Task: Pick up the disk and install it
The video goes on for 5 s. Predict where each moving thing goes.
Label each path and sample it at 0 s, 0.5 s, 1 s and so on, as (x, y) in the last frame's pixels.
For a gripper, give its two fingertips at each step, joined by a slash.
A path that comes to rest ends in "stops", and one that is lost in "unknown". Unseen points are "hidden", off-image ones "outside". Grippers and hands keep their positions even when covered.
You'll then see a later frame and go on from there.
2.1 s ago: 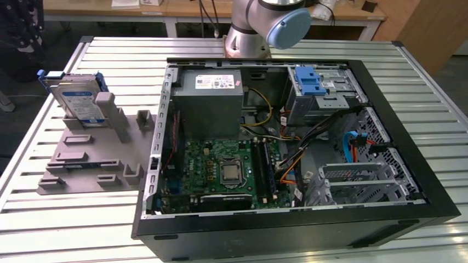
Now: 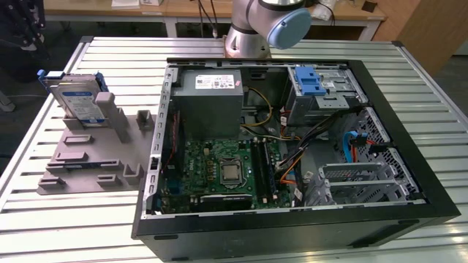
black robot gripper: (44, 61)/(45, 46) (43, 63)/(45, 48) (43, 66)/(46, 51) (41, 72)/(47, 56) (42, 77)/(49, 61) (44, 82)/(51, 65) (46, 84)/(54, 68) (49, 86)/(56, 70) (51, 88)/(58, 72) (53, 90)/(60, 74) (55, 92)/(62, 75)

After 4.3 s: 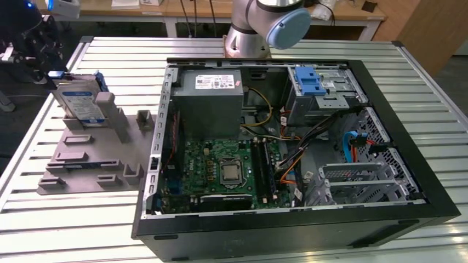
black robot gripper: (52, 89)/(59, 73) (54, 91)/(61, 75) (56, 93)/(62, 76) (58, 95)/(64, 78) (59, 96)/(65, 79) (59, 96)/(65, 79) (58, 97)/(65, 78) (57, 98)/(65, 77) (59, 97)/(65, 79) (60, 96)/(64, 81) (61, 96)/(64, 84)

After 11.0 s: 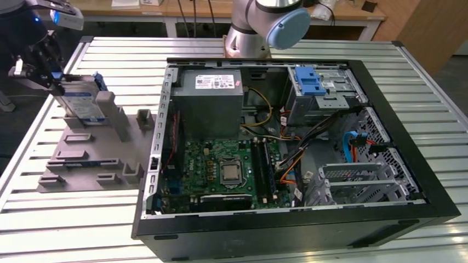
hard disk in blue caddy: (78, 99) (78, 98) (77, 97) (77, 96) (76, 95) (75, 93) (74, 92) (73, 90) (72, 88) stops
black robot gripper: (59, 95)/(62, 83) (58, 94)/(61, 82) (57, 93)/(61, 81) (56, 92)/(60, 80) (56, 91)/(59, 79) (54, 88)/(58, 77) (53, 86)/(56, 75) (51, 84)/(55, 72) (50, 82)/(53, 70) (48, 80)/(52, 68) (47, 78)/(50, 66)

